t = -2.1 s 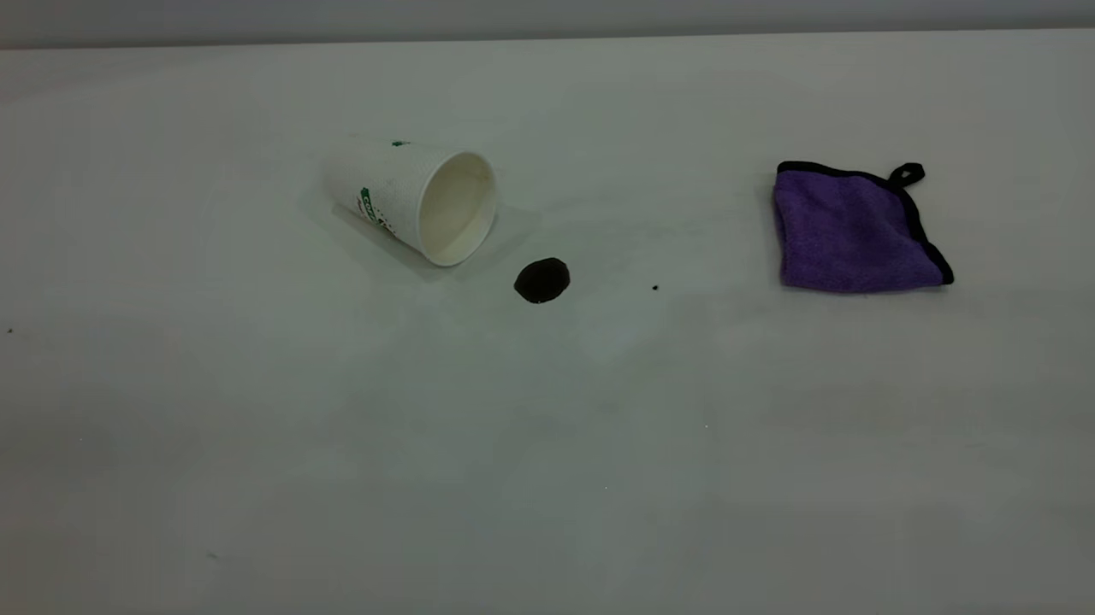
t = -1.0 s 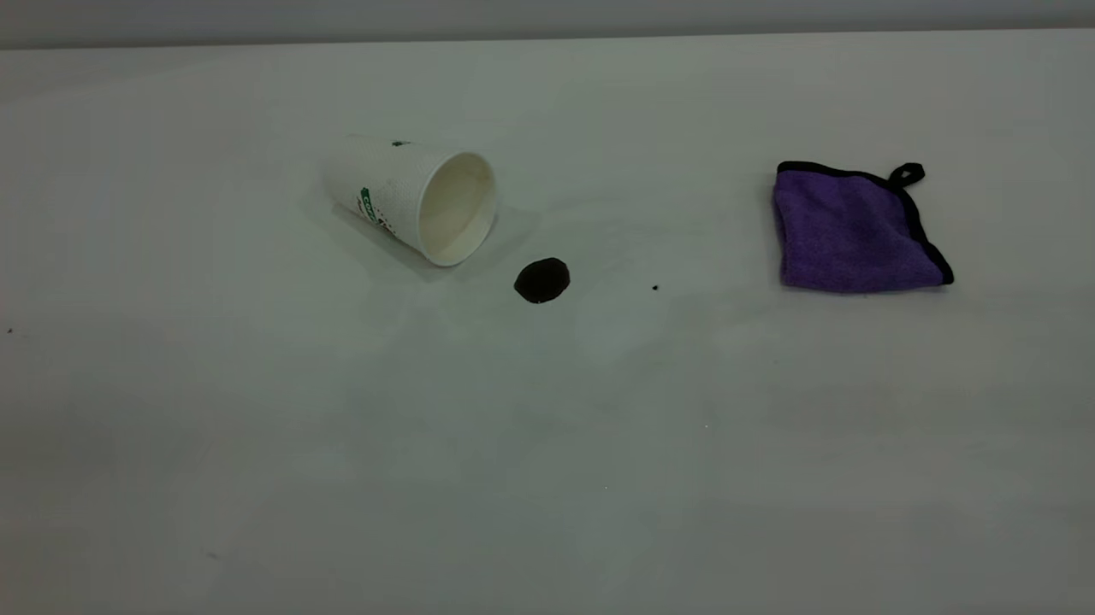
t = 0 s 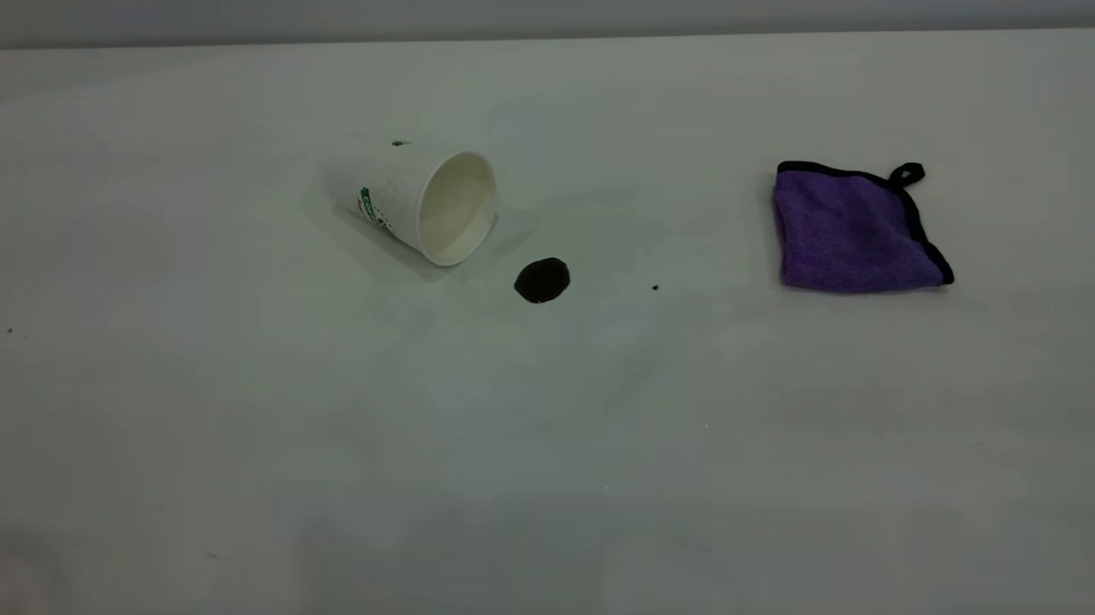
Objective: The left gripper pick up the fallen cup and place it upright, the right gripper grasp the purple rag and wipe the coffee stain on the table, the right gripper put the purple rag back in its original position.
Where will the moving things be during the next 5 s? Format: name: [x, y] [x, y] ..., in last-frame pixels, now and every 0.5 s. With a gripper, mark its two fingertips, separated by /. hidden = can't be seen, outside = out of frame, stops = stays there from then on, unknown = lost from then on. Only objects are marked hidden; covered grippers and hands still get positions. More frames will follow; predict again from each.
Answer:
white paper cup: [414, 202] [414, 202] [414, 202] [413, 201] [406, 185] [392, 105] [397, 60] [412, 104] [421, 126] stops
robot's left gripper: outside outside outside/[381, 59] [392, 112]/[449, 186] [404, 109]/[432, 167] [396, 18]/[396, 19] [359, 1]/[361, 2] [381, 78]/[384, 78] [369, 82]/[408, 90] outside outside

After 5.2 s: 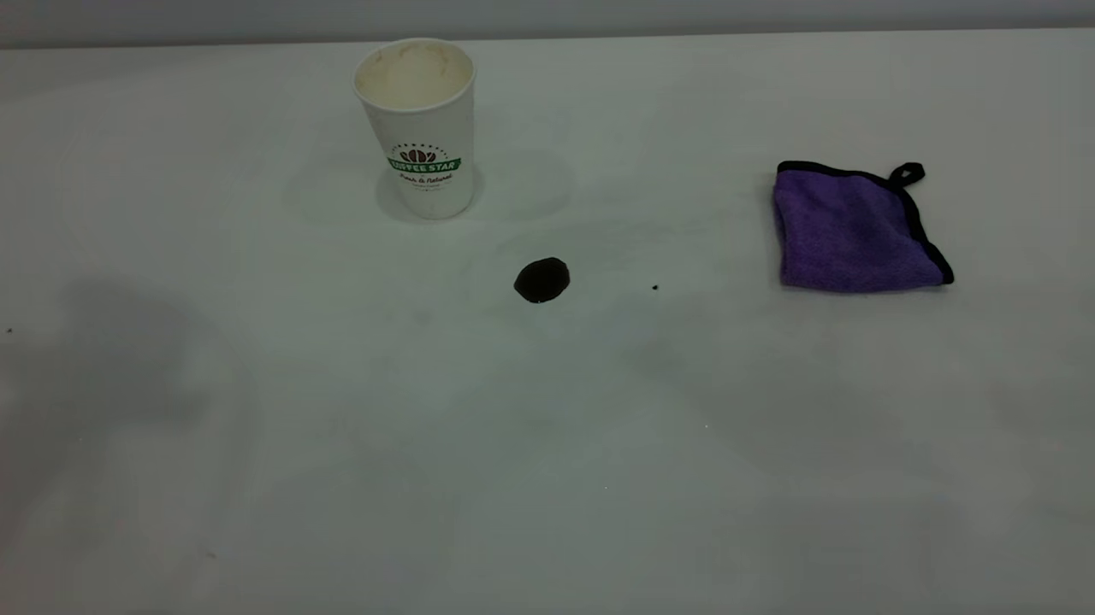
robot's right gripper: outside outside outside outside outside outside outside outside outside [874, 167]/[959, 162] [826, 218]/[899, 206]

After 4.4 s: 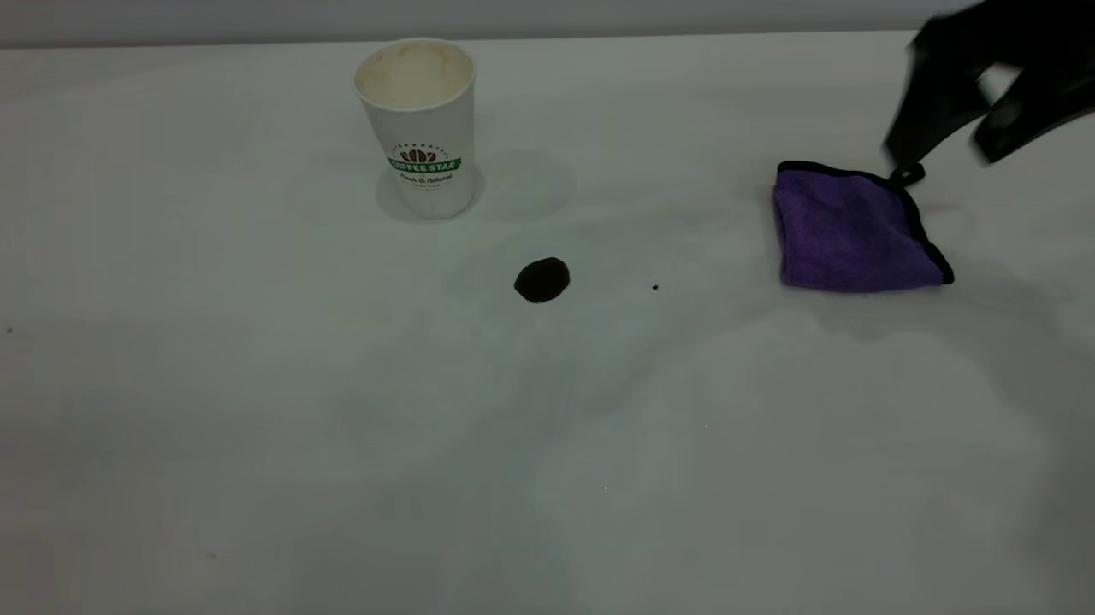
purple rag: [854, 231] [854, 231] [854, 231] [717, 256] [495, 331] [537, 282] [665, 233] [723, 215] [613, 257] [507, 311] [682, 258]
robot's right gripper: [908, 142]/[999, 135] [822, 214]/[896, 205] [850, 230]/[888, 221] [736, 244]/[741, 242] [521, 294]/[526, 292] [512, 287]/[517, 285] [696, 214]/[701, 213] [788, 205]/[794, 204] [575, 234]/[581, 233] [504, 309]/[510, 306] [705, 248]/[712, 246]

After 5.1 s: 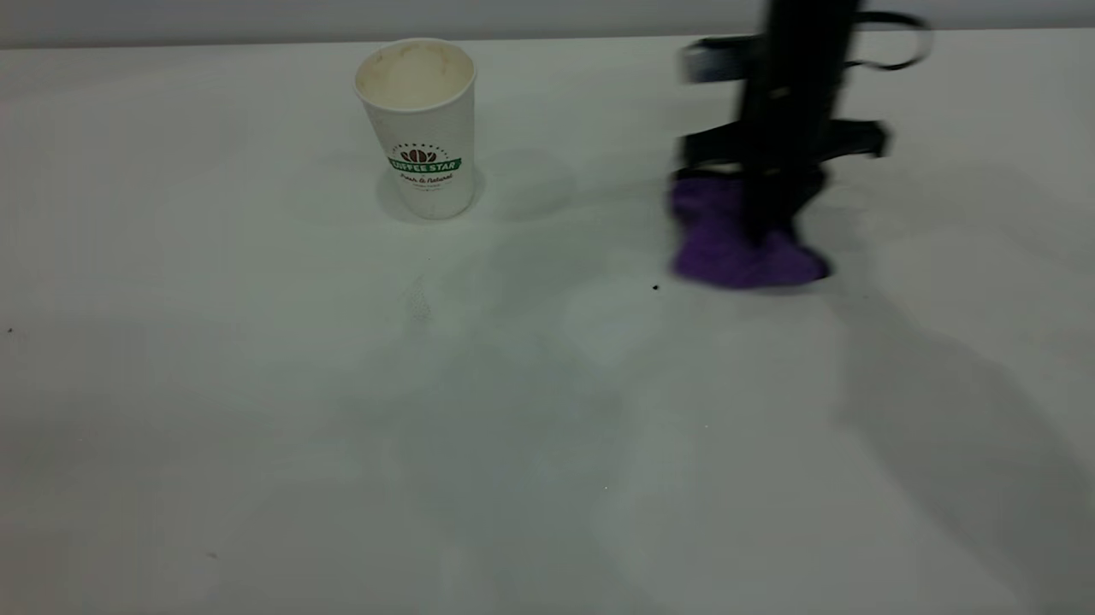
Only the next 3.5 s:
purple rag: [743, 232] [873, 208] stops
robot's right gripper: [764, 227]/[772, 226] [894, 186]/[970, 178] outside outside outside outside outside outside

